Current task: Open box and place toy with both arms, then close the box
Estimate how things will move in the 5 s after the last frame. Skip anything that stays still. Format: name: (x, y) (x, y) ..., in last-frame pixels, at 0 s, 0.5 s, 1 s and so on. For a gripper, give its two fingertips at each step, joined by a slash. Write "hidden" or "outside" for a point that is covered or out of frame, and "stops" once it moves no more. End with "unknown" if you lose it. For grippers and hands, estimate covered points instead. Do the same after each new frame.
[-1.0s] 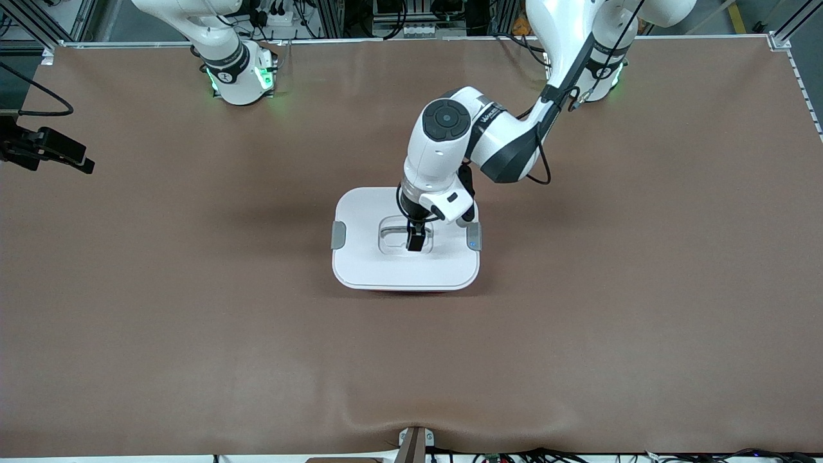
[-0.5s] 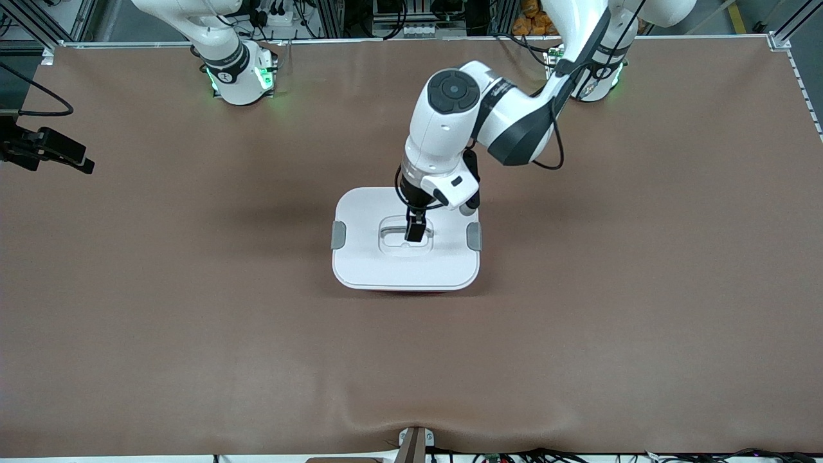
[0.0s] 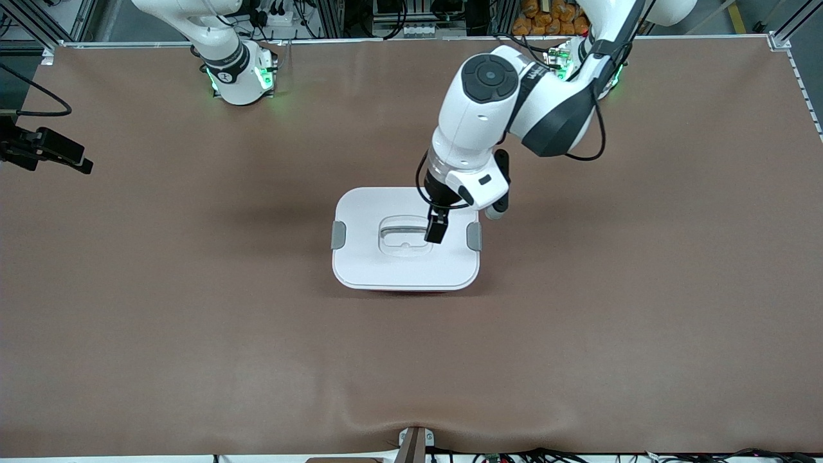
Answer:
robot's left gripper: (429, 239)/(433, 201) (466, 242)/(478, 203) (506, 243)/(527, 206) (545, 244)/(578, 215) (592, 237)/(634, 216) (643, 217)/(694, 203) (667, 158)/(721, 145) (688, 134)/(744, 124) (755, 148)/(815, 139) (753, 161)/(813, 154) (747, 159)/(808, 153)

